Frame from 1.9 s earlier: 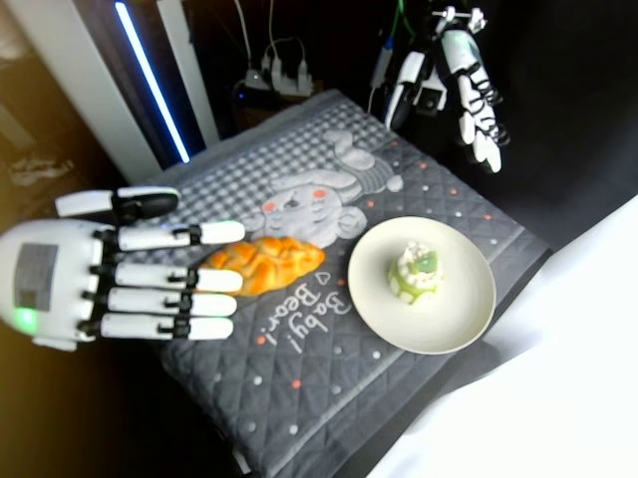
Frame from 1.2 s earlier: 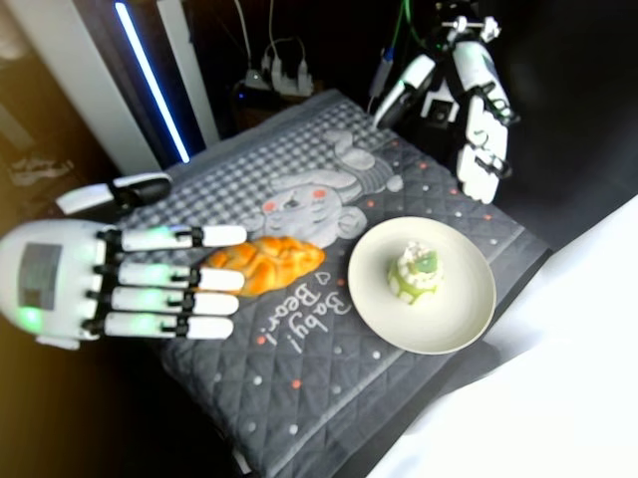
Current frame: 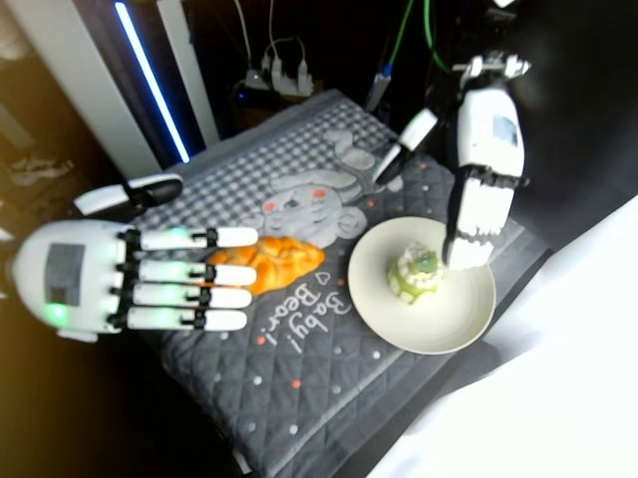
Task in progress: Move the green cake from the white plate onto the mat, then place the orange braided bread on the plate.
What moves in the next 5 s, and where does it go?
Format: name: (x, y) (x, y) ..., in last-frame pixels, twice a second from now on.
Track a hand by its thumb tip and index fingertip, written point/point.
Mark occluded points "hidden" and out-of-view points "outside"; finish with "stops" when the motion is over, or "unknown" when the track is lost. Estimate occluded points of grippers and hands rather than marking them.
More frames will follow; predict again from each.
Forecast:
green cake: (416, 272) (416, 272) (416, 272) (418, 272) (415, 263) (416, 238) (384, 175) (370, 140) (367, 123) (358, 142) (351, 157)
white plate: (422, 285) (422, 285) (422, 285) (423, 286) (417, 279) (411, 273) stops
left robot hand: (181, 185)/(257, 236) (184, 176)/(263, 224) (178, 162)/(261, 214) (173, 150)/(261, 208) (175, 150)/(262, 206) (176, 151)/(264, 202) (175, 154)/(260, 205) (172, 154)/(259, 208) stops
right robot hand: (375, 183)/(451, 263) (381, 205)/(464, 287) (381, 221)/(462, 301) (373, 235)/(451, 311) (384, 247)/(422, 290) (386, 224)/(416, 271) (350, 165)/(379, 210) (341, 129)/(364, 174) (344, 113)/(361, 157) (336, 128)/(353, 173) (334, 131)/(351, 186)

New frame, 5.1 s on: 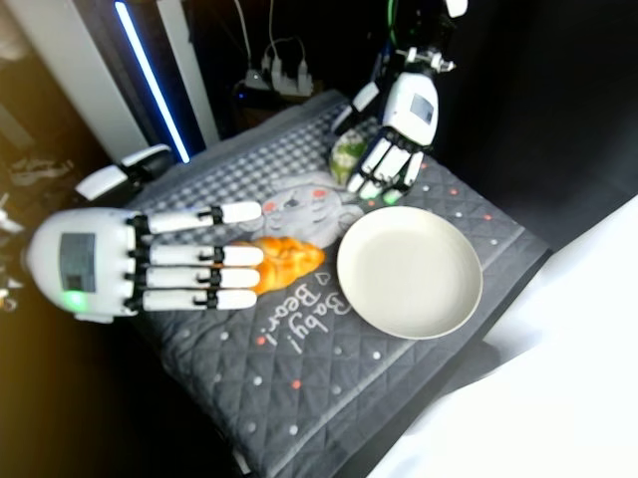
orange braided bread: (259, 266) (259, 266) (259, 266) (259, 266) (257, 265) (251, 263) (238, 286) (232, 301) stops
left robot hand: (171, 153)/(261, 210) (172, 166)/(263, 240) (185, 203)/(270, 275) (208, 212)/(293, 268) (216, 229)/(300, 258) (221, 245)/(291, 252) (228, 243)/(288, 238) (234, 225)/(299, 218) (233, 202)/(308, 208) (226, 203)/(301, 235) (221, 228)/(290, 262)
right robot hand: (334, 131)/(351, 189) (326, 125)/(364, 198) (328, 120)/(372, 197) (334, 105)/(384, 179) (343, 93)/(404, 158) (351, 93)/(416, 149) (355, 96)/(422, 148) (354, 97)/(424, 150) (350, 97)/(419, 151) (348, 94)/(415, 151) (346, 89)/(412, 147)

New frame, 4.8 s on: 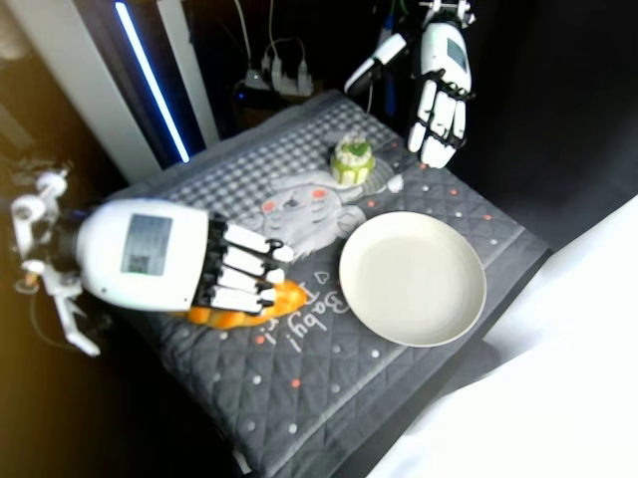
orange braided bread: (232, 301) (232, 301) (232, 301) (232, 301) (232, 303) (234, 304) (248, 311) (256, 313) (255, 312) (253, 309) (249, 305)
left robot hand: (221, 219)/(292, 255) (219, 241)/(287, 272) (223, 249)/(289, 278) (226, 260)/(287, 279) (230, 272)/(281, 271) (230, 274)/(280, 274) (226, 270)/(278, 270) (223, 271)/(292, 294) (233, 275)/(311, 304) (244, 279)/(316, 297) (248, 283)/(311, 297)
right robot hand: (346, 91)/(413, 149) (346, 88)/(412, 144) (344, 88)/(408, 143) (342, 88)/(406, 142) (343, 88)/(406, 141) (341, 92)/(402, 147) (338, 96)/(400, 153) (337, 97)/(398, 156) (335, 96)/(395, 156) (333, 94)/(394, 154) (332, 91)/(394, 151)

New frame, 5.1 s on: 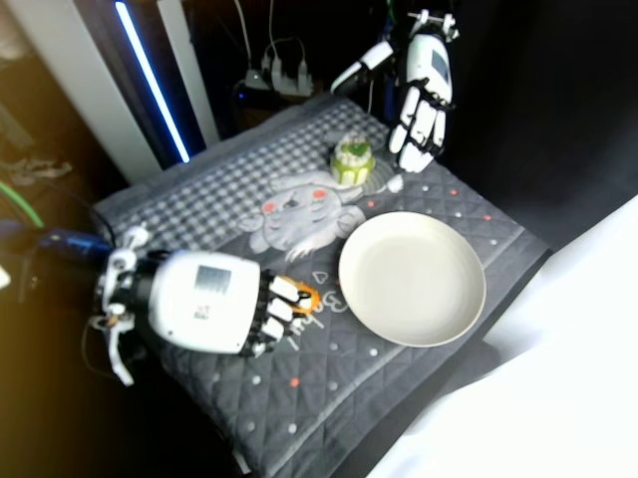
orange braided bread: (248, 304) (245, 298) (241, 293) (244, 296) (287, 273) (321, 289) (358, 287) (388, 284) (404, 276) (442, 285) (442, 285)
left robot hand: (249, 284)/(310, 297) (247, 281)/(307, 290) (244, 279)/(304, 284) (247, 279)/(305, 283) (301, 256)/(356, 251) (339, 270)/(396, 264) (380, 263)/(428, 244) (411, 257)/(450, 230) (423, 244)/(461, 215) (439, 224)/(519, 225) (417, 212)/(503, 208)
right robot hand: (332, 91)/(394, 150) (332, 96)/(393, 156) (333, 102)/(393, 161) (333, 113)/(392, 175) (326, 117)/(383, 184) (315, 120)/(364, 190) (314, 122)/(360, 192) (314, 121)/(362, 189) (309, 114)/(354, 180) (308, 112)/(353, 179) (317, 105)/(371, 172)

